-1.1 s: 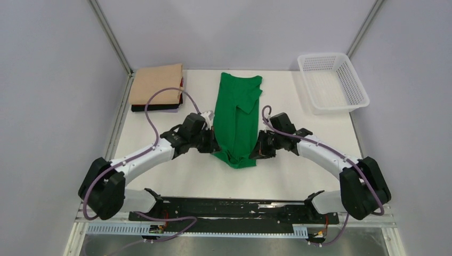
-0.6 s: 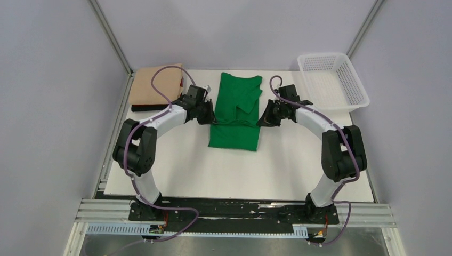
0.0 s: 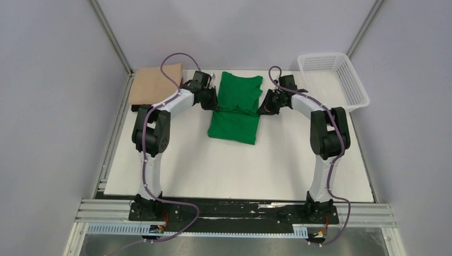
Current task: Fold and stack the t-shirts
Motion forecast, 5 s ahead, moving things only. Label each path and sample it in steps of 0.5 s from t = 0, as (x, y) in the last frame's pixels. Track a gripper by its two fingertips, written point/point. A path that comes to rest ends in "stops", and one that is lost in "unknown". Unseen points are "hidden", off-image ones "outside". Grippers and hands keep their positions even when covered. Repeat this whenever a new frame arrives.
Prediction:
green t-shirt: (237, 108) (237, 108) (237, 108) (237, 108) (236, 127) (232, 130) stops
robot's left gripper: (219, 109)/(220, 109) (205, 111)/(221, 109) (200, 136)/(214, 133) (214, 135)/(214, 135) (208, 154)/(208, 154) (206, 137)/(206, 137) (208, 113)/(208, 113) (213, 104)/(213, 104) (209, 100)/(224, 96) (221, 103)/(235, 100) (221, 109)/(235, 105)
robot's right gripper: (258, 112)/(260, 113) (252, 110)/(267, 116) (247, 138)/(261, 144) (250, 142)/(251, 142) (249, 159)/(250, 159) (249, 144)/(249, 144) (251, 126)/(251, 126) (255, 116)/(255, 116) (251, 102)/(264, 110) (240, 103)/(252, 110) (246, 108)/(256, 117)

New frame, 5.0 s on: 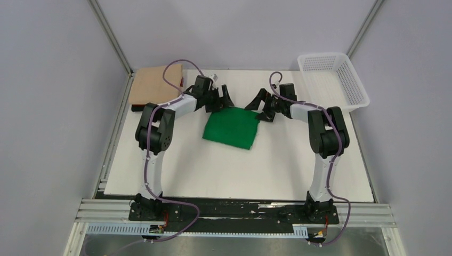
green t-shirt: (231, 127) (232, 146) (231, 141) (229, 135) (223, 125) (195, 94) (178, 76) (174, 70) (170, 75) (166, 80) (165, 83)
robot's left gripper: (220, 111)/(234, 107) (211, 126)/(226, 122) (204, 145)/(220, 142) (220, 142)/(223, 142) (208, 117)/(208, 117) (182, 86)/(182, 86) (176, 67)/(176, 67) (171, 61)/(171, 61) (155, 66)/(155, 66) (140, 72)/(155, 76) (135, 71)/(154, 73)
robot's right gripper: (246, 109)/(256, 118) (252, 112)/(265, 119) (270, 117)/(286, 125) (273, 119)/(289, 127) (278, 118)/(295, 126) (284, 117)/(303, 125) (286, 117)/(305, 126) (286, 119)/(305, 127) (287, 121)/(306, 129) (287, 123)/(306, 131) (290, 120)/(309, 129)

